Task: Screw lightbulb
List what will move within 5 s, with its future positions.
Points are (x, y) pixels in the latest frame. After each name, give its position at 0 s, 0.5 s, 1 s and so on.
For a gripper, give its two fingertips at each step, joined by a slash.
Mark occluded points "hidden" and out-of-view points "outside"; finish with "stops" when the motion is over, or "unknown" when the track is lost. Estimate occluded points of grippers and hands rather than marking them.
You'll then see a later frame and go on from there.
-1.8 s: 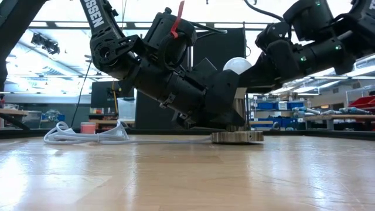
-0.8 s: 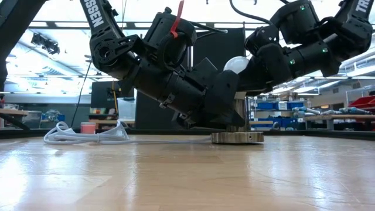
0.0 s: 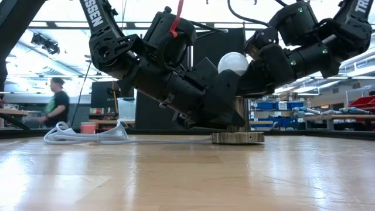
metal lamp base with white cord: (237, 124) (237, 125) (237, 125) (237, 125) (237, 124) (237, 124) (236, 123) (234, 121) (231, 118) stops
robot's left gripper: (231, 124)/(244, 121) (230, 125)/(242, 121) (230, 124)/(243, 120) (232, 123)/(244, 119) (231, 123)/(244, 120) (232, 123)/(244, 120) (232, 124)/(244, 120) (231, 124)/(244, 120) (225, 119)/(238, 115) stops
robot's right gripper: (221, 93)/(220, 96) (214, 100)/(216, 103) (218, 99)/(222, 102) (222, 94)/(223, 99) (231, 83)/(229, 88) (226, 85)/(225, 86) (227, 87)/(226, 88) (229, 92)/(230, 96) (227, 91)/(230, 96) (231, 91)/(233, 97) (237, 85)/(237, 92)

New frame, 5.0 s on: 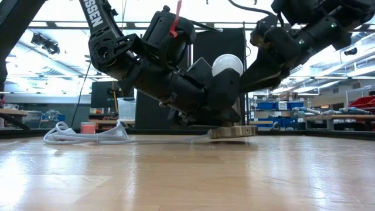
white light bulb: (228, 75) (229, 75) (229, 76) (230, 77) (231, 77) (232, 77) (233, 77) (234, 69) (235, 61) (236, 53) (237, 56)
metal lamp base with white cord: (231, 118) (233, 119) (232, 120) (232, 122) (232, 122) (233, 123) (233, 123) (237, 117) (241, 110) (245, 104) (245, 105)
robot's left gripper: (226, 120)/(239, 115) (227, 120)/(240, 115) (226, 121)/(239, 117) (226, 122)/(239, 118) (227, 123)/(240, 119) (226, 123)/(239, 119) (228, 123)/(241, 119) (230, 121)/(242, 120) (239, 112)/(250, 111) (241, 101)/(252, 98) (241, 104)/(252, 100)
robot's right gripper: (237, 85)/(237, 92) (250, 93)/(246, 96) (249, 87)/(241, 84) (229, 87)/(222, 78) (226, 91)/(220, 84) (229, 89)/(222, 86) (232, 83)/(223, 88) (240, 80)/(225, 86) (248, 78)/(230, 82) (248, 75)/(232, 78) (255, 76)/(236, 81)

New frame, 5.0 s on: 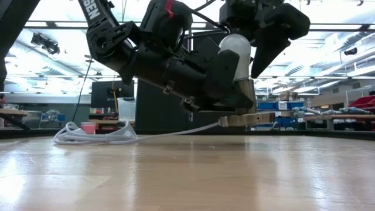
white light bulb: (237, 56) (236, 60) (236, 59) (236, 59) (236, 59) (236, 59) (234, 59) (230, 53) (227, 50) (225, 50) (225, 52)
metal lamp base with white cord: (245, 105) (243, 108) (243, 108) (243, 108) (244, 108) (244, 108) (242, 108) (239, 99) (238, 93) stops
robot's left gripper: (241, 104)/(252, 100) (239, 108)/(251, 103) (239, 109)/(251, 104) (239, 109)/(251, 104) (239, 109)/(251, 104) (239, 109)/(251, 104) (239, 109)/(251, 104) (236, 98)/(248, 93) (232, 86)/(245, 80) (232, 86)/(245, 79) (233, 97)/(246, 91)
robot's right gripper: (255, 76)/(236, 81) (260, 73)/(241, 80) (236, 67)/(223, 76) (228, 65)/(217, 72) (229, 64)/(218, 72) (229, 65)/(219, 72) (229, 69)/(221, 77) (219, 65)/(216, 73) (218, 59)/(218, 65) (222, 58)/(225, 62) (228, 71)/(227, 78)

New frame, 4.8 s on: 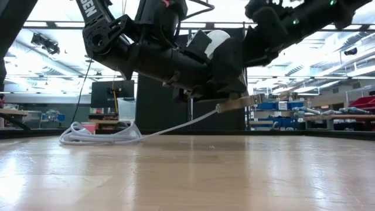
white light bulb: (224, 50) (227, 54) (229, 57) (232, 60) (233, 58) (233, 54) (233, 45) (236, 40) (239, 41) (241, 42) (240, 45)
metal lamp base with white cord: (236, 91) (238, 96) (240, 101) (243, 105) (244, 103) (245, 101) (244, 94) (244, 90) (244, 90) (246, 90) (247, 92)
robot's left gripper: (232, 91)/(245, 85) (234, 105)/(247, 100) (236, 107)/(248, 104) (238, 104)/(249, 101) (240, 101)/(251, 97) (241, 99)/(252, 95) (239, 98)/(251, 95) (243, 87)/(255, 81) (240, 89)/(252, 83) (241, 89)/(253, 83) (243, 91)/(255, 85)
robot's right gripper: (224, 64)/(226, 68) (237, 80)/(233, 86) (230, 65)/(226, 75) (233, 61)/(229, 72) (229, 64)/(223, 76) (225, 59)/(221, 69) (225, 51)/(222, 59) (226, 45)/(224, 52) (230, 54)/(227, 60) (234, 56)/(231, 63) (233, 64)/(229, 70)

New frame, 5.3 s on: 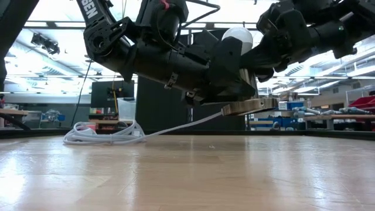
white light bulb: (238, 47) (241, 47) (241, 43) (241, 42) (243, 41) (241, 42) (242, 42) (242, 42) (241, 40) stops
robot's right gripper: (233, 67)/(231, 73) (233, 67)/(233, 72) (235, 55)/(231, 67) (231, 54)/(227, 63) (230, 48)/(226, 55) (230, 52)/(227, 59) (230, 52)/(227, 59) (230, 55)/(227, 62) (230, 55)/(227, 61) (230, 55)/(227, 61) (231, 57)/(228, 65)

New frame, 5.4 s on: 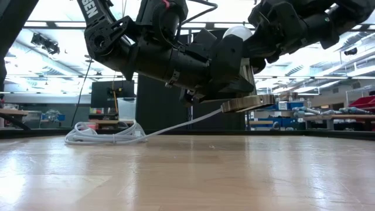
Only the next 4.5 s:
white light bulb: (238, 45) (236, 46) (230, 48) (230, 48) (231, 48) (231, 47) (230, 45) (231, 43) (234, 42) (234, 42)
robot's right gripper: (229, 56)/(224, 65) (228, 57)/(223, 66) (229, 55)/(223, 65) (230, 53)/(222, 66) (228, 45)/(221, 61) (222, 49)/(214, 64) (220, 52)/(214, 62) (220, 50)/(215, 59) (227, 49)/(222, 57) (225, 56)/(221, 64)

